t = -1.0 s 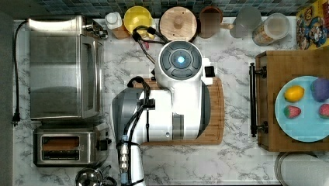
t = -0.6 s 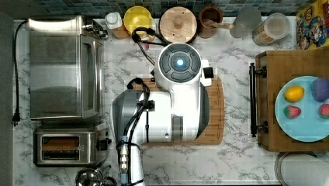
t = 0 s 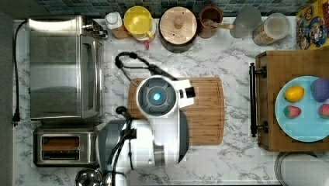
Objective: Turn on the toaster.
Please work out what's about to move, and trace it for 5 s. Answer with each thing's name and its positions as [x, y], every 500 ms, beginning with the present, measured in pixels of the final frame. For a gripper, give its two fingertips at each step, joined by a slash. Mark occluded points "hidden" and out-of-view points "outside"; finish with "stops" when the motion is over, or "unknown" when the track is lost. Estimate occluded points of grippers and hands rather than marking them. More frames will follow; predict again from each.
gripper: [161, 102]/[157, 100] [137, 116]/[132, 115] [121, 127]/[117, 126] [121, 145]/[116, 144] [114, 150]/[109, 150] [112, 150]/[107, 150] [109, 143]/[105, 143] [107, 147]/[103, 148] [108, 146]/[103, 146] [111, 142]/[106, 142] [111, 140]/[107, 140]

